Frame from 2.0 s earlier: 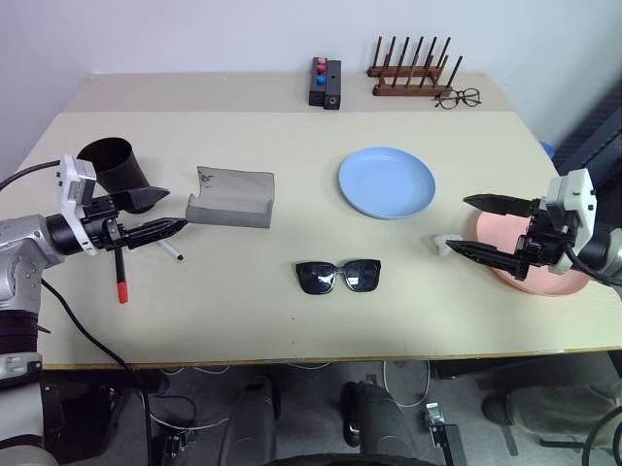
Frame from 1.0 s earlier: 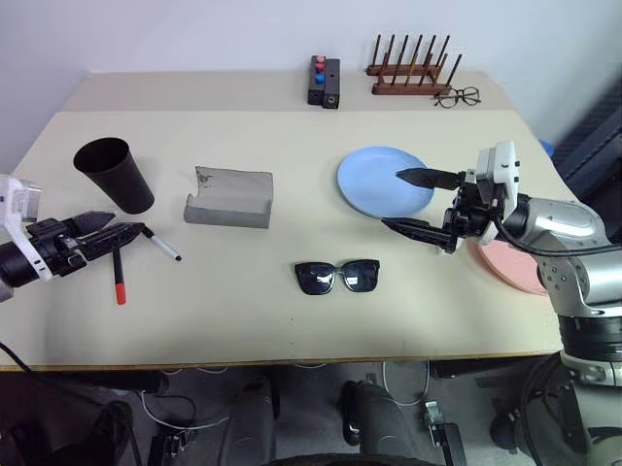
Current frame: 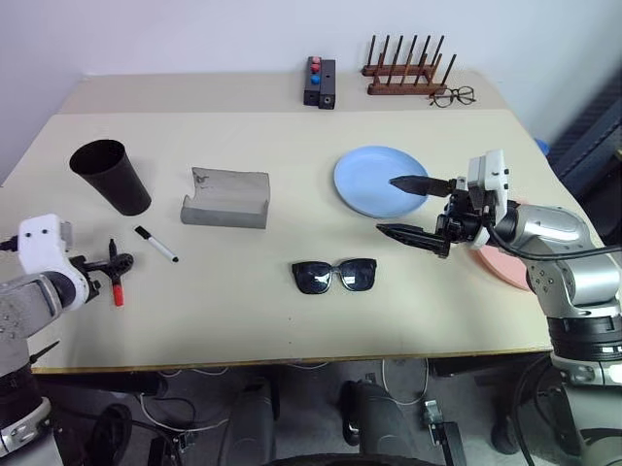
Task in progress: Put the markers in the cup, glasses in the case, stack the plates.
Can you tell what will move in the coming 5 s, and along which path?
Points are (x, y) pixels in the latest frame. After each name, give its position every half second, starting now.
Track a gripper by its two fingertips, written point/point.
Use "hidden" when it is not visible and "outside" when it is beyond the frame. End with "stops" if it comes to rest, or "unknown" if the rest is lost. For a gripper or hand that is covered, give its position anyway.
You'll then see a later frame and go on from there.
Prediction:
black marker with red cap: (119, 271) (119, 271) (119, 271) (119, 271) (121, 269) (117, 270) (126, 209) (98, 111) (71, 77) (64, 87) (79, 116)
left gripper: (87, 262)/(132, 260) (92, 256)/(136, 256) (99, 256)/(136, 255) (105, 254)/(133, 252) (116, 255)/(129, 255) (114, 254)/(122, 254) (123, 194)/(134, 197) (86, 93)/(98, 95) (57, 60)/(69, 60) (53, 73)/(64, 73) (67, 102)/(78, 102)
right gripper: (389, 182)/(376, 226) (392, 183)/(379, 227) (392, 183)/(378, 227) (393, 183)/(379, 227) (394, 183)/(380, 227) (396, 183)/(381, 226) (396, 183)/(382, 227) (405, 159)/(391, 202) (403, 149)/(390, 194) (396, 156)/(383, 200) (394, 158)/(380, 202)

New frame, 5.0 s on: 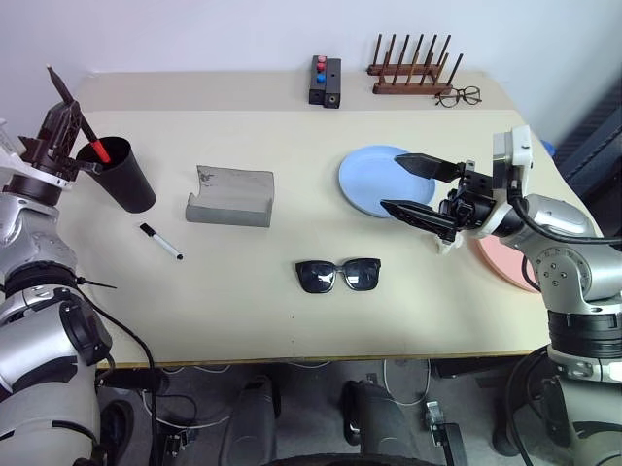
white marker with black cap: (160, 242) (160, 242) (160, 242) (160, 242) (160, 242) (160, 242) (161, 242) (162, 242) (167, 234) (174, 189) (126, 158)
gray glasses case: (230, 198) (230, 198) (230, 198) (230, 198) (230, 198) (230, 198) (230, 198) (230, 198) (236, 197) (259, 192) (259, 192)
left gripper: (67, 102)/(78, 102) (50, 102)/(88, 105) (17, 58)/(70, 54) (149, 146)/(194, 143) (152, 215)/(188, 211) (135, 234)/(172, 227) (143, 237)/(174, 228) (155, 244)/(169, 238) (163, 236)/(171, 233) (170, 196)/(180, 196) (124, 166)/(134, 165)
right gripper: (394, 158)/(380, 202) (395, 159)/(380, 203) (395, 161)/(381, 205) (392, 164)/(380, 207) stops

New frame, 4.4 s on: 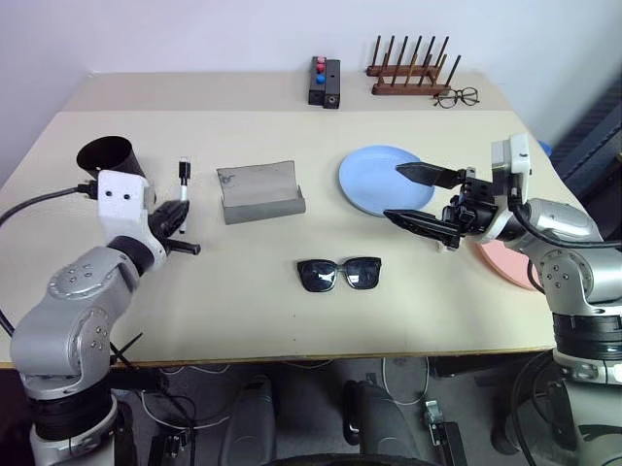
white marker with black cap: (184, 195) (135, 164) (87, 133) (52, 112) (53, 118) (65, 124) hidden hidden hidden hidden hidden
left gripper: (179, 202)/(189, 202) (133, 172)/(143, 171) (88, 142)/(98, 140) (54, 120)/(65, 118) (56, 127)/(66, 125) (60, 131)/(75, 129) (41, 127)/(88, 121) (137, 141)/(172, 147) (233, 155)/(256, 173) (263, 185)/(282, 208) (271, 201)/(282, 214)
right gripper: (396, 168)/(383, 212) (393, 168)/(381, 211) (391, 168)/(379, 211) (390, 168)/(377, 211) (391, 167)/(377, 210) (390, 165)/(377, 209) (392, 164)/(378, 209) (397, 172)/(383, 216) (401, 179)/(388, 224) (407, 184)/(392, 229) (410, 186)/(394, 230)

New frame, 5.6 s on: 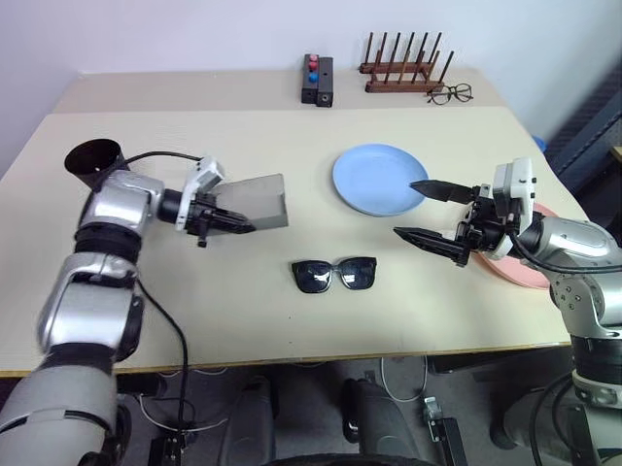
gray glasses case: (243, 206) (232, 281) (234, 288) (236, 292) (239, 296) stops
black sunglasses: (338, 276) (338, 276) (338, 276) (338, 276) (338, 276) (338, 276) (338, 276) (343, 285) (343, 285) (343, 287) (342, 292)
left gripper: (249, 219)/(257, 229) (232, 302)/(237, 312) (239, 317)/(245, 325) (255, 272)/(263, 293) (272, 228)/(281, 261) (330, 235)/(331, 268) (348, 256)/(342, 286) (348, 267)/(348, 274) (350, 257)/(348, 269) (350, 259)/(342, 287) (348, 279)/(344, 292)

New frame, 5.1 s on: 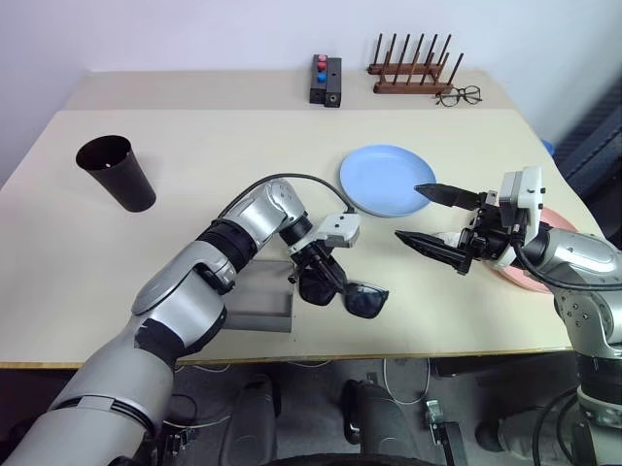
black sunglasses: (342, 293) (345, 265) (294, 232) (244, 247) (227, 286) (240, 286) (253, 286) (251, 302) stops
left gripper: (347, 283)/(345, 293) (347, 258)/(347, 268) (298, 225)/(299, 234) (247, 237)/(248, 247) (232, 278)/(233, 288) (244, 280)/(245, 289) (256, 282)/(257, 290) (254, 297)/(255, 306) (250, 302)/(248, 316) (252, 301)/(244, 327) (256, 290)/(240, 328)
right gripper: (414, 187)/(395, 232) (415, 186)/(396, 231) (411, 187)/(394, 232) (408, 199)/(393, 245) (402, 224)/(394, 277) (402, 226)/(396, 282) (402, 228)/(398, 286) (403, 226)/(398, 283) (403, 225)/(397, 282) (403, 223)/(397, 280) (403, 219)/(397, 276)

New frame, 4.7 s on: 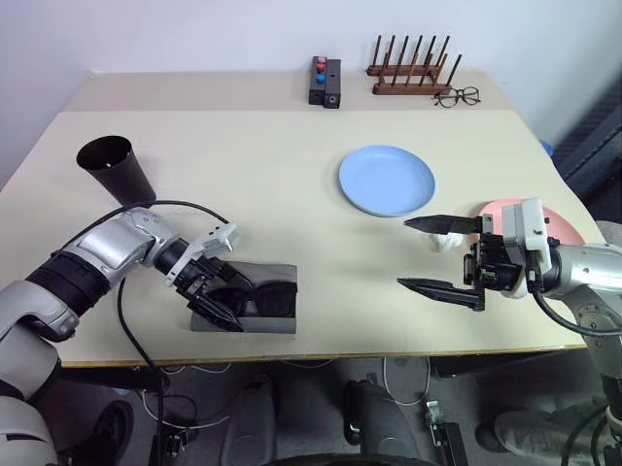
left gripper: (255, 288)/(243, 331) (258, 290)/(238, 326) (254, 221)/(254, 227) (252, 260)/(251, 266) (250, 298)/(249, 305) (254, 282)/(253, 288) (258, 260)/(257, 266) (263, 203)/(265, 230) (272, 162)/(277, 207) (274, 164)/(278, 214) (272, 163)/(277, 212)
right gripper: (403, 222)/(397, 280) (403, 217)/(397, 274) (402, 216)/(395, 272) (402, 215)/(394, 271) (401, 215)/(393, 270) (401, 213)/(392, 268) (401, 210)/(391, 265) (422, 209)/(403, 251) (444, 219)/(417, 247) (448, 228)/(422, 252) (451, 211)/(425, 237)

